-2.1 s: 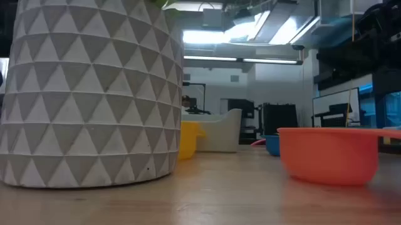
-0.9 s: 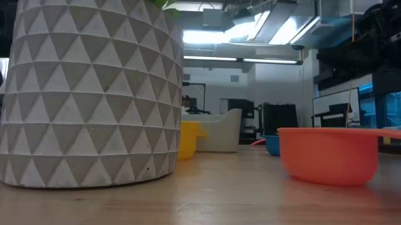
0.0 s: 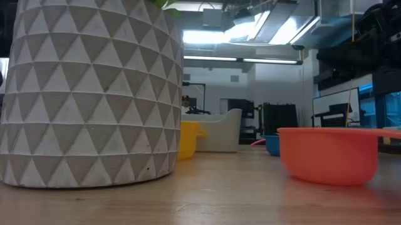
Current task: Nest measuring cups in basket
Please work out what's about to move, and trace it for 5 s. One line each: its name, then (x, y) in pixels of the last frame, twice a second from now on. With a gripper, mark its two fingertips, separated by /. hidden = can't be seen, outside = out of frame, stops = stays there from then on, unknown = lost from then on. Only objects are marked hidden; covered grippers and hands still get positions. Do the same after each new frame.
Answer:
yellow measuring cup: (178, 139) (178, 139) (178, 139) (178, 139) (178, 139) (178, 139) (178, 139) (178, 139) (178, 139) (178, 139) (187, 140)
robot's right gripper: (322, 53)/(316, 57) (323, 51)/(315, 58) (326, 45)/(312, 60) (327, 20)/(312, 37) (298, 11)/(287, 26) (245, 5)/(240, 19) (198, 22)/(196, 32) (179, 64)/(176, 71) (167, 94)/(164, 97) (164, 109)/(159, 108) (169, 138)/(162, 135)

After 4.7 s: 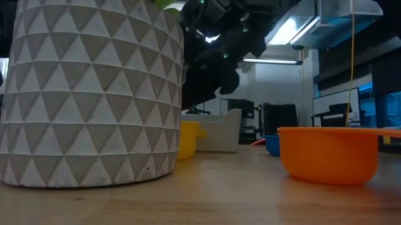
yellow measuring cup: (178, 139) (193, 140) (190, 139) (190, 137) (203, 99) (235, 32) (279, 11) (309, 21) (326, 53) (343, 86) (348, 108)
robot's right gripper: (165, 116)/(160, 115) (169, 141)/(163, 137) (167, 140)/(165, 138) (166, 136)/(165, 136) (178, 105)/(178, 106) (216, 39)/(216, 40) (269, 23)/(269, 24) (301, 33)/(301, 34) (319, 63)/(319, 63) (338, 99)/(338, 99) (347, 116)/(348, 116)

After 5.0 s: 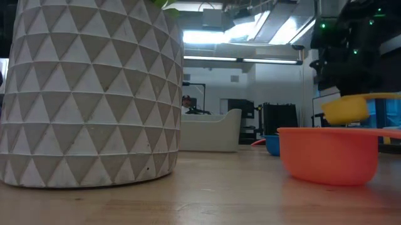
yellow measuring cup: (348, 108) (349, 114) (350, 119) (350, 119) (349, 118) (348, 118) (347, 117) (347, 117) (346, 117) (345, 125) (345, 137)
robot's right gripper: (347, 116)/(348, 116) (350, 126)/(350, 126) (350, 126)/(351, 126) (348, 126)/(349, 126) (348, 126)/(349, 126) (347, 126)/(349, 126) (346, 125)/(348, 126) (345, 125)/(346, 125) (345, 125)/(347, 125) (343, 124)/(348, 126) (338, 118)/(348, 122)

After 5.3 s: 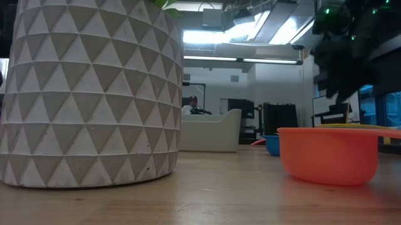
robot's left gripper: (105, 45)/(99, 41) (105, 45)/(99, 41) (107, 44)/(103, 41) (107, 35)/(103, 31) (107, 13)/(103, 5) (108, 32)/(106, 23) (66, 49)/(65, 38) (51, 69)/(48, 59) (5, 81)/outside outside outside
robot's right gripper: (328, 97)/(337, 103) (301, 57)/(305, 65) (285, 44)/(289, 53) (276, 40)/(278, 52) (266, 45)/(268, 55) (266, 45)/(268, 56) (266, 46)/(268, 57) (267, 47)/(269, 58) stops

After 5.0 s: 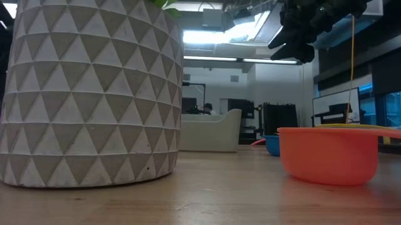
purple measuring cup: hidden hidden hidden hidden hidden hidden hidden hidden (165, 65) (191, 75) (203, 84)
robot's left gripper: outside outside outside outside outside outside (54, 109)/(54, 109) (117, 83)/(117, 83) (162, 66)/(162, 66) (181, 83)/(180, 83) (190, 97)/(190, 97)
robot's right gripper: (269, 49)/(271, 59) (271, 51)/(273, 61) (271, 51)/(273, 62) (271, 51)/(273, 62) (271, 51)/(273, 62) (271, 51)/(273, 62) (271, 51)/(273, 62) (269, 49)/(270, 59) (251, 21)/(250, 36) (235, 33)/(235, 50) (229, 51)/(231, 68)

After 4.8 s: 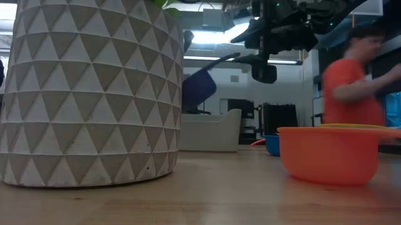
purple measuring cup: (199, 85) (207, 82) (207, 83) (207, 83) (205, 81) (205, 77) (220, 72) (253, 62) (279, 58) (291, 52) (290, 39)
robot's left gripper: (186, 96)/(186, 97) (196, 93)/(196, 93) (196, 93)/(196, 93) (196, 93)/(196, 93) (197, 92)/(195, 93) (199, 89)/(197, 92) (201, 87)/(199, 90) stops
robot's right gripper: (231, 43)/(232, 61) (228, 51)/(230, 69) (228, 44)/(230, 64) (230, 51)/(230, 56) (229, 55)/(229, 55) (229, 60)/(229, 60) (236, 70)/(236, 70) (277, 41)/(277, 41) (318, 37)/(318, 38) (313, 27)/(313, 27) (330, 13)/(330, 13)

